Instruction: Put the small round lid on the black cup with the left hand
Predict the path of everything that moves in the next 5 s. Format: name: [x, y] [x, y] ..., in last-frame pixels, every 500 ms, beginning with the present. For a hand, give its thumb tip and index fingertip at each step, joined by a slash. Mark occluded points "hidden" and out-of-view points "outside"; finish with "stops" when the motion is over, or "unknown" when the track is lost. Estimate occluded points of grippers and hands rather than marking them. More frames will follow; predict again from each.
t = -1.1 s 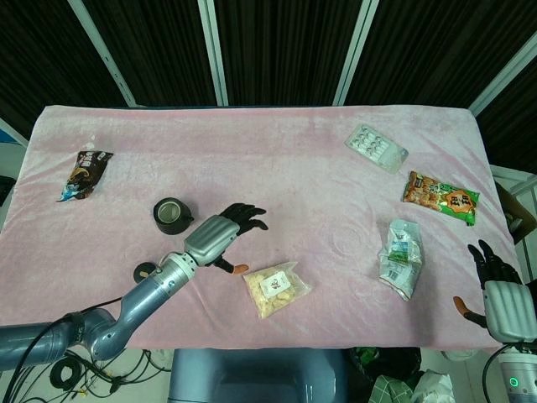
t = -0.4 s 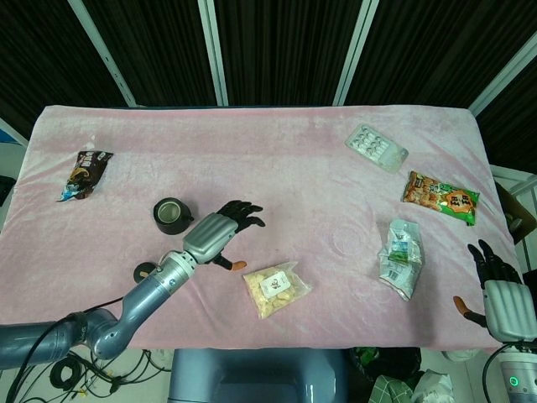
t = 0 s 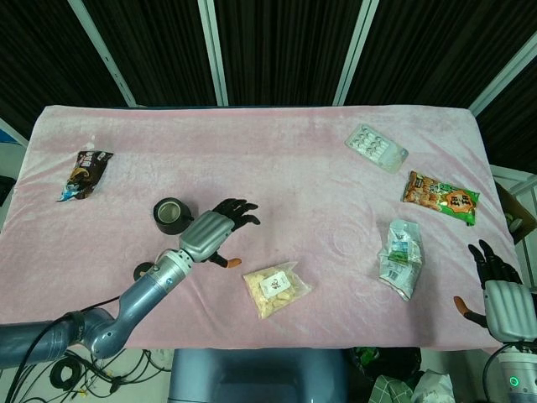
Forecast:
small round black lid: [145, 274] hidden [145, 274] [145, 274] [145, 274] [145, 274] [146, 273] [146, 271] [146, 255] [153, 224] [167, 208]
left hand: [240, 261]/[259, 223] [182, 264]/[197, 232] [133, 274]/[140, 251] [132, 277]/[136, 261] [139, 279]/[143, 265] [144, 278]/[147, 266] [146, 278]/[148, 267] [146, 275]/[146, 265] [145, 259]/[146, 249] [151, 228]/[152, 216] [166, 212]/[168, 201]

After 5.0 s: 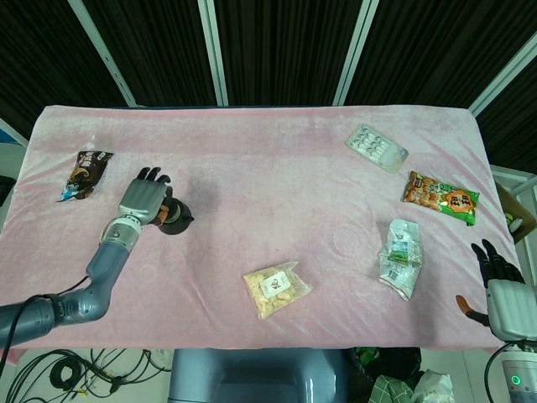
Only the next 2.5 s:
left hand: [165, 212]/[168, 201] [166, 212]/[168, 201] [167, 213]/[168, 202] [169, 216]/[170, 205] [171, 215]/[174, 198] [180, 213]/[189, 169]

